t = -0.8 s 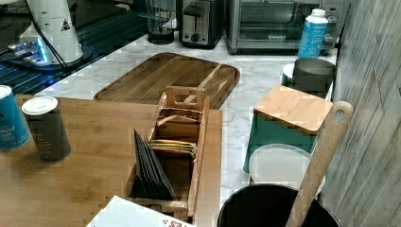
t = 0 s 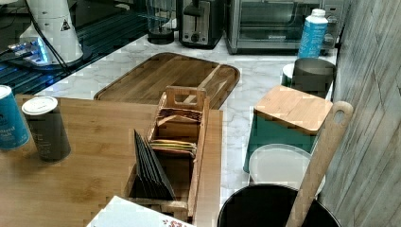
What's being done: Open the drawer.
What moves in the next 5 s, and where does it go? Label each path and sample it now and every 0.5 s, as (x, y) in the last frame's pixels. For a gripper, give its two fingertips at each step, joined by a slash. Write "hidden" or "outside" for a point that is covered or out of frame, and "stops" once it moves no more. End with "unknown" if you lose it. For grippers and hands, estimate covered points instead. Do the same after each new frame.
black robot gripper: outside outside outside (150, 58)/(159, 43) (140, 67)/(150, 51) (127, 78)/(140, 62) (120, 89)/(135, 73) (123, 101)/(136, 84) (119, 115)/(133, 99) (113, 122)/(127, 107) (114, 119)/(128, 105)

